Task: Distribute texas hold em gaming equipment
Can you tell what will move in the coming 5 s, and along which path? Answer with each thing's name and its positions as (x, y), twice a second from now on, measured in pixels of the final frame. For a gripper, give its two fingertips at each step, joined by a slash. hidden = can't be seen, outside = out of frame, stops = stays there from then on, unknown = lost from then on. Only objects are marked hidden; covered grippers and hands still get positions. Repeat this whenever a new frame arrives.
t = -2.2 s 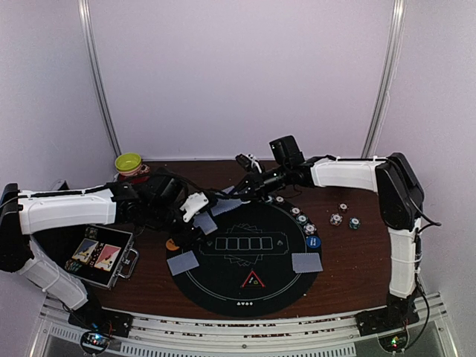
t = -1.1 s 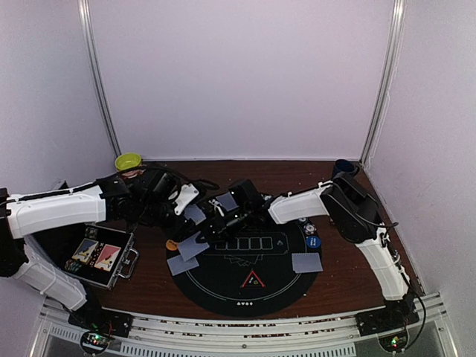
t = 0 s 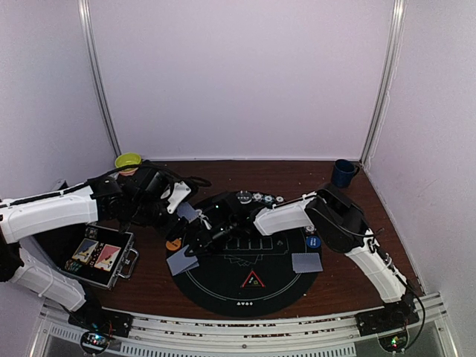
deck of blue-backed cards: (187, 213) (187, 213) (187, 213) (187, 213) (187, 213) (187, 213) (187, 213) (187, 213) (187, 213) (191, 213) (210, 220)
blue-backed playing card: (182, 260) (185, 258) (188, 256) (190, 254) (185, 258) stops
blue-backed playing card: (187, 212) (187, 212) (187, 212) (187, 212) (187, 212) (187, 212) (187, 212) (187, 212) (187, 212) (191, 213) (210, 220)
left gripper: (179, 219)/(191, 205) (179, 219)/(191, 205) (179, 219)/(191, 205) (179, 219)/(191, 205) (179, 219)/(191, 205) (179, 219)/(191, 205) (179, 219)/(191, 205) (179, 219)/(191, 205) (179, 219)/(191, 205) (185, 220)/(197, 205) (203, 227)/(216, 212)
right gripper: (185, 254)/(186, 255) (187, 250)/(189, 253) (189, 246)/(192, 250) (191, 244)/(194, 249) (186, 250)/(190, 254) (185, 251)/(188, 257) (187, 249)/(192, 254) (187, 248)/(192, 253) (186, 247)/(192, 252) (218, 215)/(221, 222) (233, 191)/(237, 199)

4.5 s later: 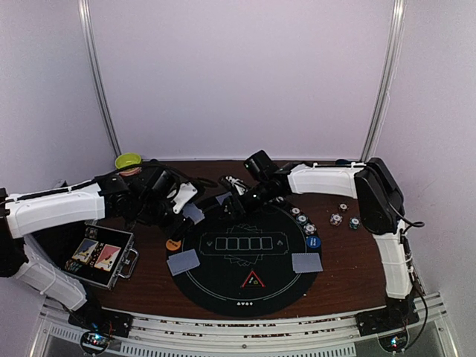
deck of blue-backed cards: (192, 213) (212, 221) stops
blue-backed playing card: (192, 213) (212, 220) (215, 221) (215, 221) (215, 222) (218, 221) (220, 220) (220, 220) (220, 220) (232, 197) (246, 181)
left gripper: (185, 220)/(197, 205) (204, 228)/(218, 213) stops
right gripper: (221, 212)/(224, 219) (233, 189)/(238, 198) (220, 202)/(222, 213) (212, 209)/(213, 220) (210, 215)/(211, 221) (213, 216)/(214, 220) (220, 206)/(223, 211) (221, 203)/(224, 209) (220, 207)/(221, 210) (235, 186)/(236, 188) (252, 171)/(253, 173)

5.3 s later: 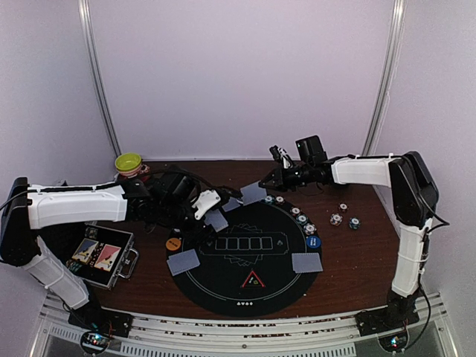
blue-backed playing card: (254, 193) (245, 198) (231, 199) (230, 196) (232, 200) (231, 202) (230, 204) (229, 203) (227, 202) (227, 202) hidden
right gripper: (259, 184)/(260, 186) (250, 189)/(252, 191) (238, 189)/(240, 191) (237, 186)/(238, 188) (238, 194)/(239, 196) (238, 197)/(240, 200) (237, 201)/(240, 205) (237, 206)/(243, 212) (229, 210)/(235, 218) (223, 208)/(229, 216) (222, 206)/(227, 213)

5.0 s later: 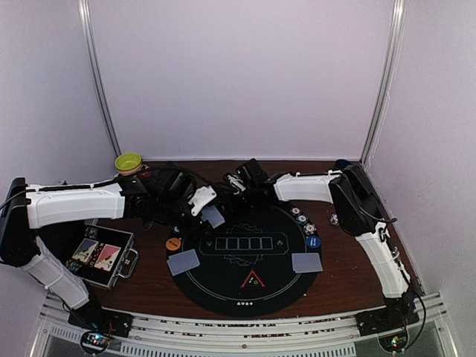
right gripper: (222, 206)/(227, 213) (228, 194)/(233, 202) (228, 192)/(232, 200) (219, 201)/(222, 209) (209, 210)/(211, 218) (212, 210)/(214, 217) (215, 210)/(216, 215) (217, 210)/(218, 214) (218, 210)/(219, 214) stops

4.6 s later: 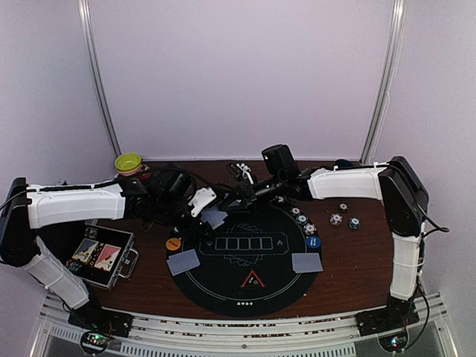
deck of blue-backed cards: (212, 218) (212, 218) (212, 218) (212, 218) (206, 217) (186, 215) (169, 214) (168, 213) stops
blue-backed ace card: (214, 215) (214, 215) (214, 215) (218, 210) (234, 192) (229, 199) (225, 205) hidden hidden hidden hidden
left gripper: (205, 225)/(218, 210) (205, 225)/(218, 210) (205, 225)/(218, 210) (204, 224)/(217, 210) (199, 224)/(212, 209) (179, 223)/(191, 208) (163, 221)/(172, 207) (162, 220)/(171, 205) stops
right gripper: (219, 205)/(221, 210) (217, 207)/(219, 212) (217, 209)/(218, 213) (221, 206)/(222, 208) (239, 188)/(239, 191) (233, 194)/(235, 196) (228, 201)/(230, 203) (222, 215)/(224, 218) (215, 230)/(218, 232) (211, 239)/(214, 241) (210, 238)/(215, 241)

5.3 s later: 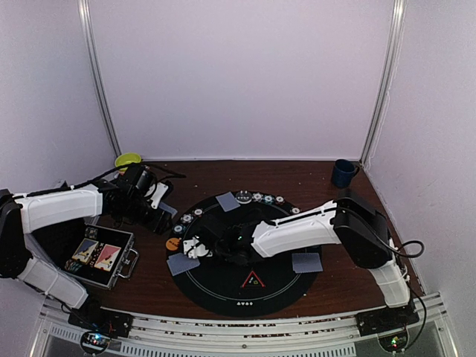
deck of blue-backed cards: (166, 210) (176, 214) (193, 219) (202, 224) (203, 229) (205, 232) (207, 235) stops
left gripper: (160, 218)/(170, 203) (170, 222)/(180, 207) (186, 226)/(198, 210) (194, 231)/(207, 215) (197, 236)/(209, 221) (199, 239)/(211, 224) (200, 242)/(213, 226) stops
right gripper: (209, 237)/(216, 240) (219, 207)/(230, 214) (223, 194)/(235, 202) (214, 209)/(221, 216) (206, 220)/(209, 228) (204, 227)/(206, 234) (202, 232)/(205, 240) (203, 230)/(205, 237) (204, 227)/(206, 231) (203, 228)/(205, 234) (201, 231)/(204, 239)

